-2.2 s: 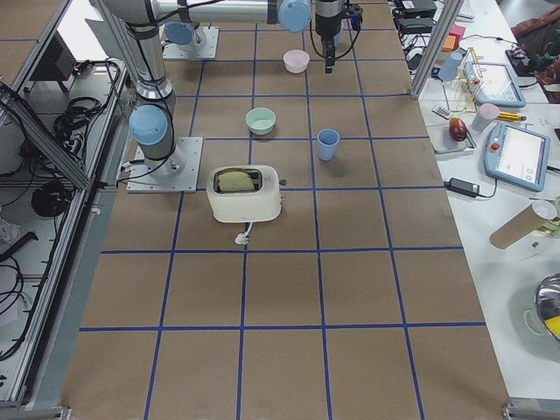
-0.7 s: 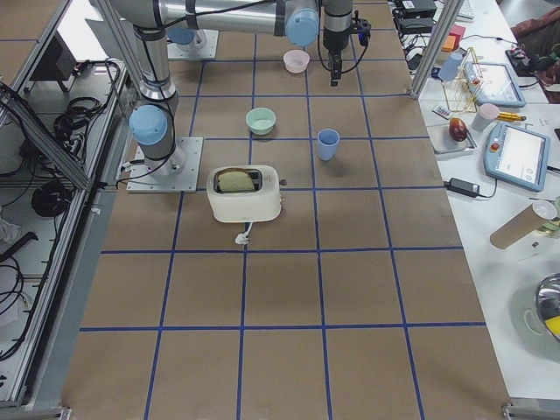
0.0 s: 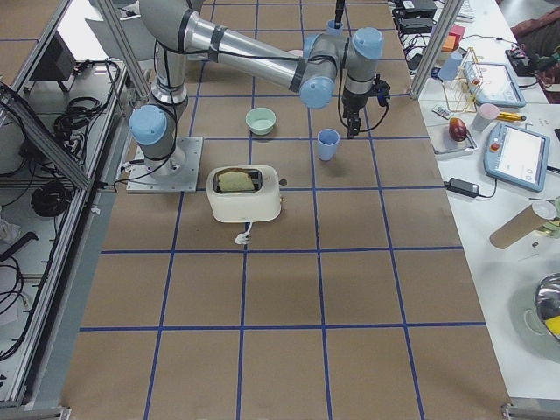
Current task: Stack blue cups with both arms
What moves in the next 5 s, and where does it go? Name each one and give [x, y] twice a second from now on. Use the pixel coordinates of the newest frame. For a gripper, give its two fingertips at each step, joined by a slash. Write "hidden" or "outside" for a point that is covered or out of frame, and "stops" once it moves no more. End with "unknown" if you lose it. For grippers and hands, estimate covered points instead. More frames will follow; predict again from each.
blue cup: [328, 144] [328, 144] [328, 144] [328, 144] [328, 144] [328, 144] [328, 144] [327, 131] [325, 111] [320, 86] [313, 61]
blue cup: [334, 34] [337, 36] [340, 37] [343, 38] [328, 63] hidden hidden hidden [312, 87] stops
right gripper: [351, 138]/[351, 132] [345, 145]/[345, 138] [338, 152]/[338, 144] [332, 158]/[332, 149] [332, 156]/[332, 148] [332, 153]/[332, 147] [333, 151]/[332, 144] [331, 134]/[331, 128] [328, 110]/[328, 104] [320, 84]/[320, 79] [311, 60]/[311, 54]
left gripper: [338, 29]/[338, 24] [339, 33]/[339, 28] [341, 36]/[341, 31] [342, 40]/[343, 34] [327, 63]/[328, 57] [318, 74]/[319, 69] [314, 77]/[315, 72] outside outside outside outside

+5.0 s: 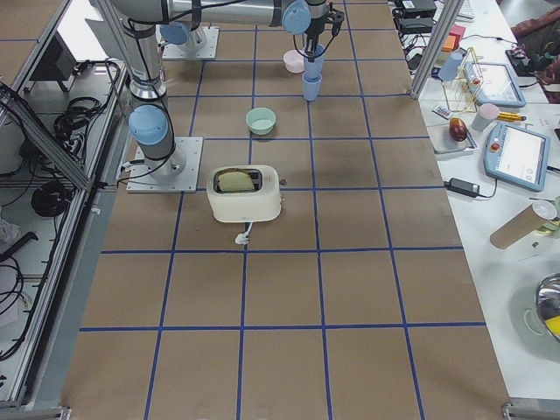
blue cup: [313, 61] [313, 62] [313, 63] [313, 66] [312, 69] [312, 73] stops
right gripper: [312, 60]/[312, 54] [311, 60]/[311, 55] [311, 61]/[311, 56] [313, 65]/[313, 59] [317, 68]/[317, 62] [322, 72]/[322, 66] [322, 75]/[322, 69] [316, 78]/[316, 72] stops

